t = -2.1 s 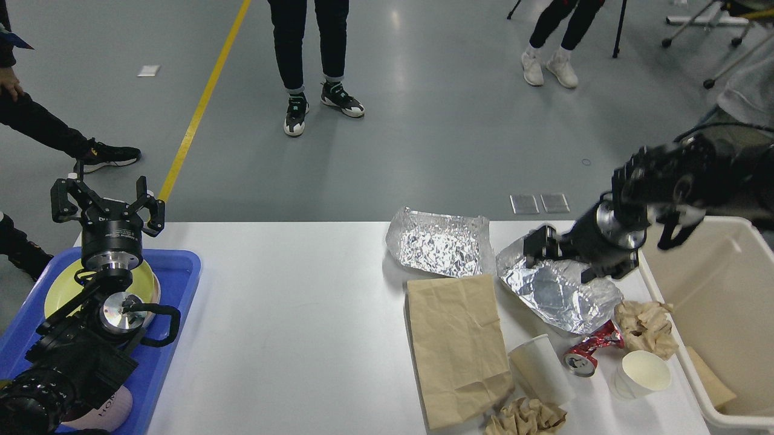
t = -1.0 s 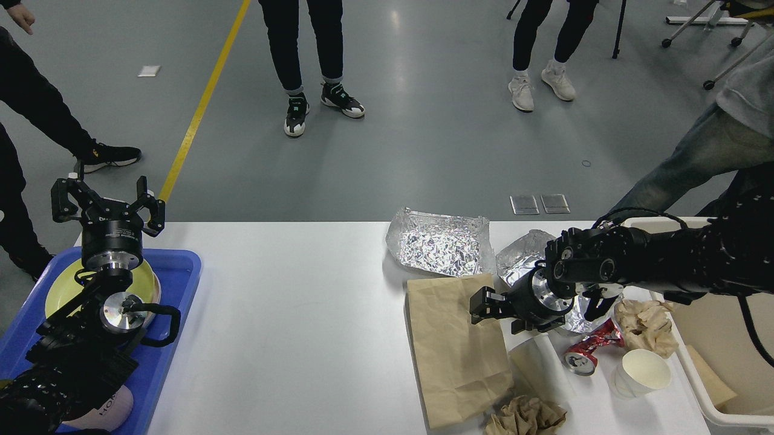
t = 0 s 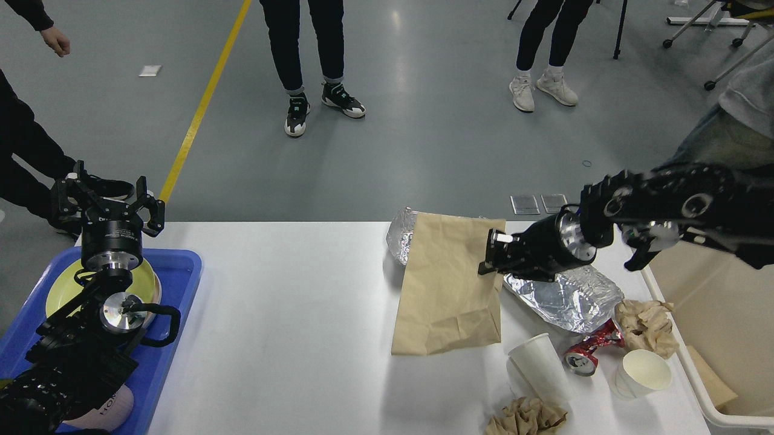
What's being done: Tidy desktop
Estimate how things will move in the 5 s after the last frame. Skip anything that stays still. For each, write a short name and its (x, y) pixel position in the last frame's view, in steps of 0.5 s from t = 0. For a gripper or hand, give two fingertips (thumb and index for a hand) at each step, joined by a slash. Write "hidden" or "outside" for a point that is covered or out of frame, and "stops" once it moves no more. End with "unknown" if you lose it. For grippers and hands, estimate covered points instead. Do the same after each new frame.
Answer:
brown paper bag: (450, 284) (489, 114) (703, 218) (734, 357) stops
white paper cup: (541, 369) (541, 369) (541, 369) (541, 369) (541, 369) (541, 369) (541, 369) (541, 369) (541, 369) (547, 369) (542, 352)
robot's right gripper: (484, 254)/(484, 254) (547, 115)/(547, 115) (753, 236)/(753, 236) outside (679, 218)/(728, 242) (551, 176)/(602, 196) (511, 199)/(563, 209) (525, 312)/(579, 316) (526, 366)/(574, 352) (553, 371)/(553, 371) (542, 355)/(542, 355)

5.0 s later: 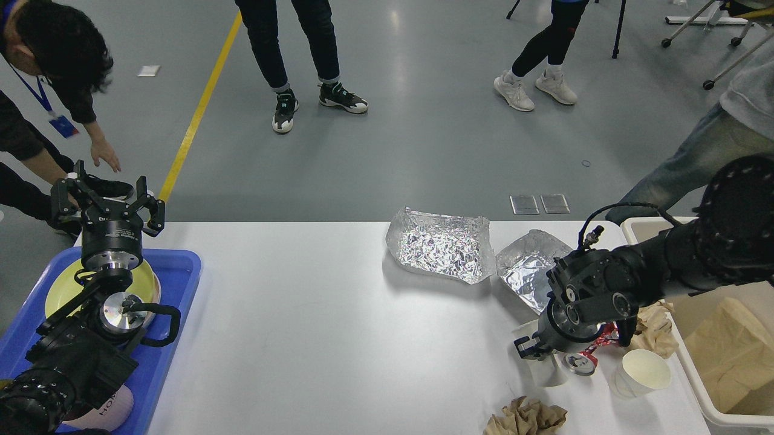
white paper cup: (542, 354) (538, 221) (617, 131) (730, 255) (760, 332) hidden hidden hidden hidden hidden hidden
robot's right gripper: (542, 355)/(542, 355) (543, 214)/(543, 214) (635, 139)/(635, 139) outside (769, 304)/outside (712, 252)/(762, 282) (602, 149)/(653, 177) (592, 150)/(653, 175) (631, 250)/(686, 281) (621, 316)/(667, 351) (620, 327)/(666, 363)

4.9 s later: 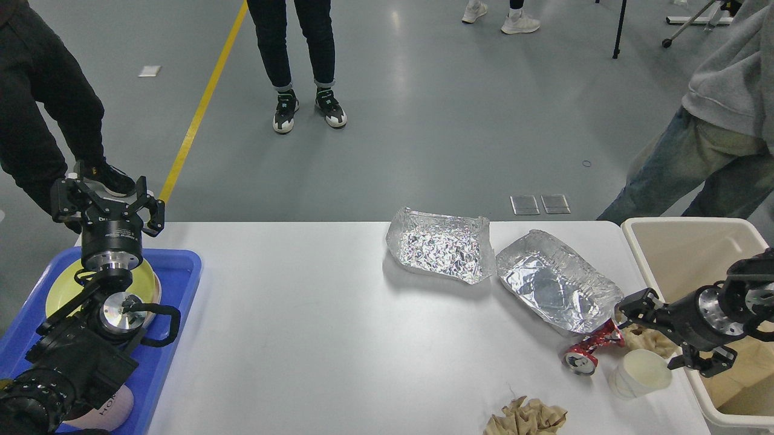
white paper cup: (642, 373) (633, 374) (631, 375) (631, 375) (632, 375) (635, 376) (640, 369) (682, 226) (733, 135) (758, 243) hidden
robot's right gripper: (621, 327)/(667, 363) (615, 328)/(660, 364) (609, 323)/(655, 359) (598, 324)/(643, 361) (602, 338)/(645, 372) (616, 371)/(616, 371) (629, 358)/(629, 358) (676, 227)/(676, 227) (758, 102)/(758, 102) (747, 238)/outside (717, 282)/(758, 322)

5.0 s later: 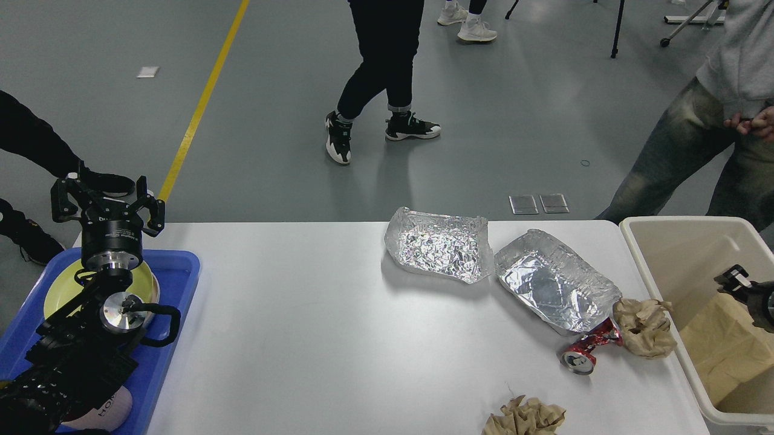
crumpled brown paper: (646, 329) (646, 329) (646, 329) (646, 329) (646, 329) (646, 329) (646, 329) (646, 329) (653, 326) (724, 266) (713, 152)
robot's right gripper: (718, 283)/(759, 323) (659, 193)/(707, 227) (638, 182)/(699, 212) (622, 325)/(670, 360) (644, 324)/(686, 363) (662, 328)/(697, 361) (657, 324)/(697, 362) (654, 353)/(654, 353) (670, 346)/(670, 346) (745, 285)/(745, 285) (731, 145)/(731, 145)

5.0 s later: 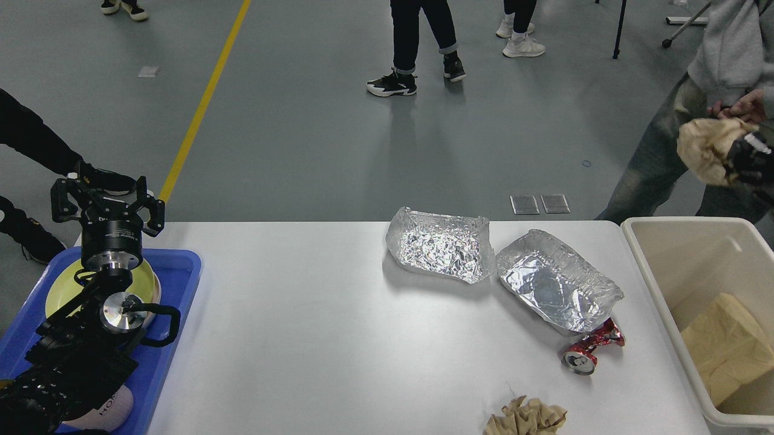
crumpled brown paper: (712, 151) (738, 214) (759, 279) hidden hidden hidden hidden hidden hidden hidden hidden
smooth foil tray: (559, 283) (559, 283) (559, 283) (559, 283) (559, 283) (559, 283) (559, 283) (559, 283) (558, 282) (556, 277) (570, 267)
human hand: outside outside outside outside outside outside (7, 41)/(14, 46) (25, 43)/(32, 48) (43, 45)/(50, 50) (47, 46)/(54, 51) (13, 52)/(21, 55)
robot's right gripper: (731, 147)/(731, 147) outside (767, 288)/outside (694, 254)/(736, 289) (529, 161)/(579, 177) (488, 129)/(554, 142) (533, 237)/(581, 257) (577, 280)/(621, 303) (600, 294)/(627, 309) (607, 289)/(610, 291) (614, 296)/(614, 296)

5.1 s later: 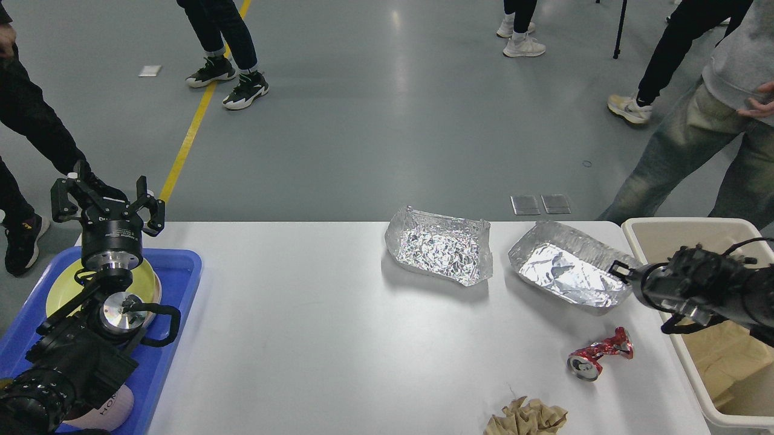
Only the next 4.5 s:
smooth foil tray: (574, 265) (606, 163) (629, 99) (718, 205) (713, 350) (715, 367) stops
crinkled foil tray: (438, 247) (438, 247) (438, 247) (438, 247) (438, 247) (438, 247) (438, 247) (439, 249) (455, 275) (455, 275)
human hand: (4, 53)/(11, 56) (13, 42)/(20, 45) (17, 43)/(25, 46) (38, 36)/(46, 40) (62, 43)/(70, 47) (133, 52)/(143, 58) (238, 120)/(248, 130) (417, 189)/(405, 208) (390, 211)/(424, 217) (335, 97)/(346, 106)
robot's right gripper: (633, 283)/(633, 283) (682, 179)/(682, 179) (685, 64)/(685, 64) outside outside (672, 206)/(708, 243) (470, 176)/(519, 195) (460, 157)/(518, 177) (469, 215)/(514, 234) (476, 273)/(517, 295)

